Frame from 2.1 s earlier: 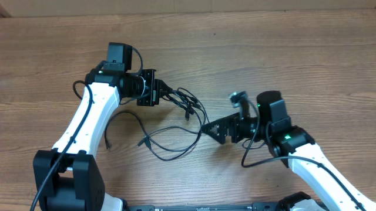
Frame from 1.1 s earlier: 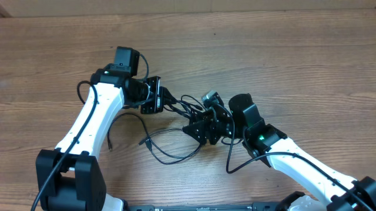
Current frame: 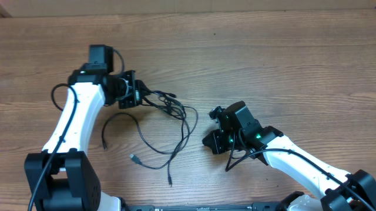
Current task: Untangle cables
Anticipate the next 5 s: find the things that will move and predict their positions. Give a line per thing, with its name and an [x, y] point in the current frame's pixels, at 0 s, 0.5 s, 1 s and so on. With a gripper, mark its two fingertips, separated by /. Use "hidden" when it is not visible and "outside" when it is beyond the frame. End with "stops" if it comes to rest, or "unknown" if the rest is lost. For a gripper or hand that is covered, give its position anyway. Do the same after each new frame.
short black USB cable: [166, 122] [168, 123] [175, 125] [182, 126] [187, 126] [189, 122] [191, 116] [191, 117] [193, 120] stops
black cable with silver USB plug: [156, 131] [156, 131] [162, 131] [168, 131] [171, 131] [174, 130] [178, 129] [178, 129] stops
thin black cable: [172, 121] [174, 122] [180, 125] [185, 127] [189, 127] [192, 125] [195, 123] stops
robot's left gripper: [149, 93]/[149, 93] [151, 90]/[151, 89] [173, 96]/[173, 96] [186, 100]/[187, 99] [196, 103]/[196, 102] [199, 103]/[199, 103] [193, 92]/[193, 92] [182, 99]/[182, 98] [184, 114]/[194, 103] [185, 117]/[199, 95] [204, 104]/[204, 104]
robot's right gripper: [206, 141]/[206, 141] [210, 136]/[223, 137] [196, 132]/[210, 133] [189, 126]/[198, 127] [195, 119]/[202, 121] [213, 127]/[213, 127] [224, 129]/[224, 129] [224, 127]/[227, 130] [224, 127]/[228, 130] stops

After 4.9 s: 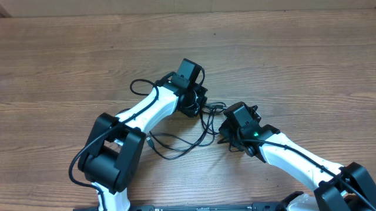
short black USB cable: [199, 122] [190, 117] [185, 117] [192, 90] [200, 63] [206, 47] [209, 76] [179, 98] [167, 106] stops
black cable with silver USB plug: [182, 130] [178, 127] [175, 123] [187, 95] [199, 68] [212, 52] [226, 86] [200, 103] [190, 110] stops
thin black cable: [199, 125] [195, 121] [194, 117] [202, 92] [211, 67] [219, 52] [224, 75] [196, 101] [184, 111] stops
robot's left gripper: [204, 105]/[205, 103] [191, 88]/[191, 88] [189, 83]/[189, 83] [168, 64]/[169, 63] [175, 34]/[175, 34] [237, 10]/[237, 10] [204, 58]/[204, 58] [149, 100]/[166, 92] [139, 107]/[166, 93] [162, 101]/[177, 88] [160, 103]/[174, 90]
robot's right gripper: [225, 128]/[228, 132] [224, 128]/[228, 131] [224, 128]/[229, 132] [223, 126]/[234, 137] [226, 118]/[243, 130] [245, 133]/[263, 140] [246, 138]/[267, 147] stops

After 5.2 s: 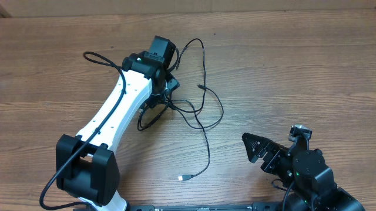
short black USB cable: [167, 106] [167, 106] [168, 103] [173, 91] [179, 88] [190, 83] [197, 73] [165, 63] [155, 64] [162, 64] [168, 64]
black cable with silver USB plug: [190, 110] [190, 110] [190, 110] [189, 107] [191, 105] [197, 103] [206, 101] [202, 96] stops
thin black cable: [184, 111] [184, 111] [185, 109] [186, 102] [189, 99] [197, 97] [209, 95] [206, 100] [206, 100] [207, 101] [208, 103]
robot's left gripper: [155, 100]/[170, 88] [159, 99]/[164, 95] [162, 88]/[162, 88] [171, 71]/[171, 71] [188, 76]/[188, 76] [208, 63]/[208, 63] [213, 45]/[213, 44] [161, 32]/[161, 32] [143, 41]/[143, 41] [155, 43]/[155, 43] [165, 44]/[165, 44]
robot's right gripper: [246, 136]/[267, 144] [246, 136]/[267, 144] [246, 135]/[266, 143] [216, 122]/[235, 129] [194, 109]/[212, 115] [190, 111]/[208, 118] [198, 118]/[216, 127] [220, 121]/[237, 131] [208, 105]/[224, 111] [206, 86]/[220, 87] [203, 83]/[216, 86]

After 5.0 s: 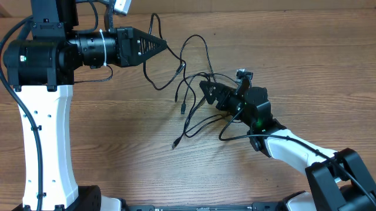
short black USB cable: [168, 64] [172, 64] [181, 66] [185, 63] [178, 64] [169, 74] [175, 91] [182, 104] [185, 110] [184, 112] [186, 114]
black cable with silver USB plug: [203, 97] [203, 97] [203, 98] [203, 97] [200, 97] [199, 100] [199, 103] [200, 104] [200, 104] [202, 105] [206, 107]
thin black cable: [208, 103] [209, 103] [211, 105] [211, 103] [209, 100] [209, 102] [209, 105] [209, 107] [209, 107] [210, 107] [213, 109]
robot's left gripper: [165, 44]/[165, 44] [170, 46]/[170, 46] [180, 52]/[180, 53] [180, 52]/[180, 52] [163, 29]/[163, 29] [157, 34]/[157, 34] [152, 59]/[152, 59] [180, 86]/[180, 86] [180, 95]/[180, 95] [194, 102]/[194, 102] [194, 102]/[196, 101]
robot's right gripper: [203, 83]/[216, 86] [200, 75]/[205, 90] [216, 69]/[216, 78] [212, 77]/[213, 85] [196, 95]/[201, 101] [175, 104]/[181, 105] [181, 118]/[190, 122] [184, 119]/[195, 124] [185, 119]/[196, 124] [182, 120]/[198, 126] [193, 114]/[211, 122]

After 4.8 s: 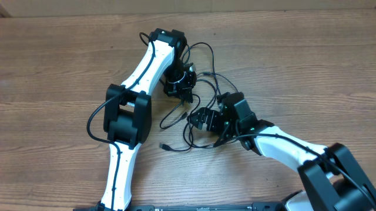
short black USB cable: [184, 113] [189, 115] [187, 125] [145, 104] [102, 84] [88, 79] hidden hidden [50, 149] [42, 148] [39, 148]
thin black cable: [212, 108] [214, 109] [214, 109] [210, 114] [207, 118] [205, 121] stops
robot's left gripper: [193, 102]/[193, 102] [194, 105]/[204, 102] [202, 113]/[202, 113] [171, 84]/[171, 83] [84, 54]/[84, 54] [63, 68]/[63, 67] [15, 100]/[15, 100] outside [34, 132]/[35, 128] [45, 146]/[49, 119] [40, 104]/[50, 73]
robot's right gripper: [189, 119]/[207, 126] [196, 116]/[215, 125] [197, 116]/[216, 125] [203, 117]/[224, 127] [210, 115]/[232, 125] [212, 114]/[234, 124] [213, 113]/[235, 123] stops

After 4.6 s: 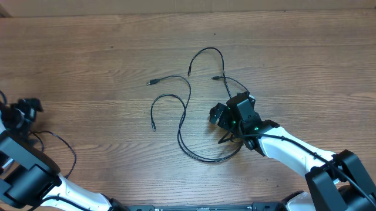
robot's left gripper: [40, 140]/[44, 112] [53, 96]/[67, 66] [115, 81]/[143, 65] [171, 88]/[203, 85] [203, 101]/[233, 111] [213, 116]/[237, 133] [228, 119]/[252, 136] [227, 124]/[248, 138] [236, 129]/[255, 142] [229, 135]/[244, 143] [228, 137]/[241, 143]
robot's right gripper: [214, 111]/[236, 122] [213, 112]/[235, 122] [223, 105]/[247, 113] [257, 139]/[281, 152] [278, 150]/[295, 177] [284, 151]/[297, 180] stops

